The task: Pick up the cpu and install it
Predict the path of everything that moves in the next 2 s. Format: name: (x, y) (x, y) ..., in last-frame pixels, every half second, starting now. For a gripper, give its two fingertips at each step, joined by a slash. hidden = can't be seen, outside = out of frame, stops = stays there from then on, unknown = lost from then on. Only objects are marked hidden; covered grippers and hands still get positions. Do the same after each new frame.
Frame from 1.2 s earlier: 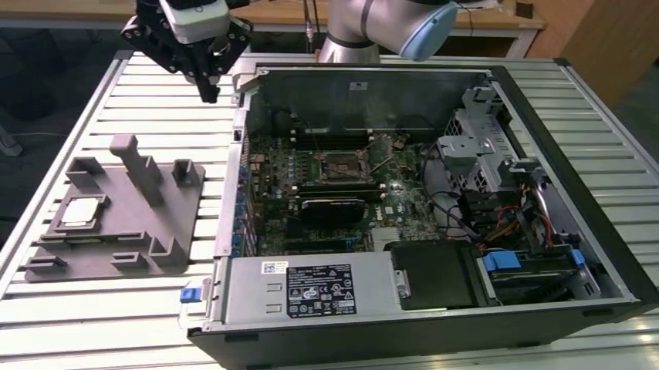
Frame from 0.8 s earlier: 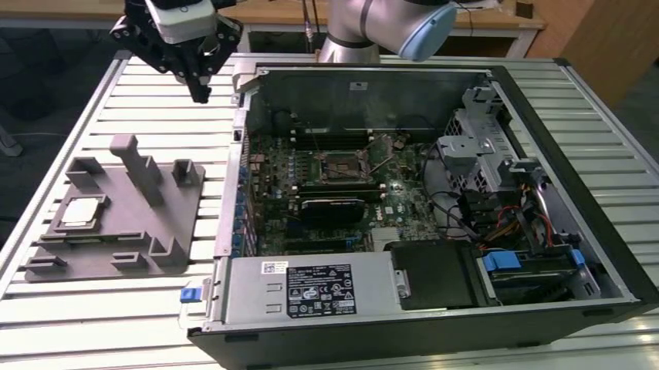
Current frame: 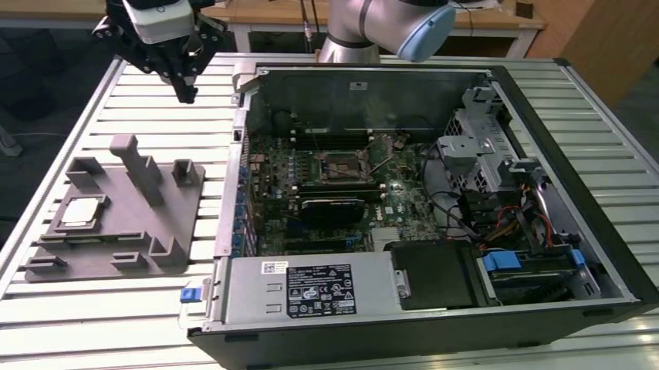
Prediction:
gripper: (193, 104)/(193, 104) (185, 104)/(184, 104) (177, 104)/(176, 104) (168, 104)/(168, 104) (160, 105)/(160, 105)

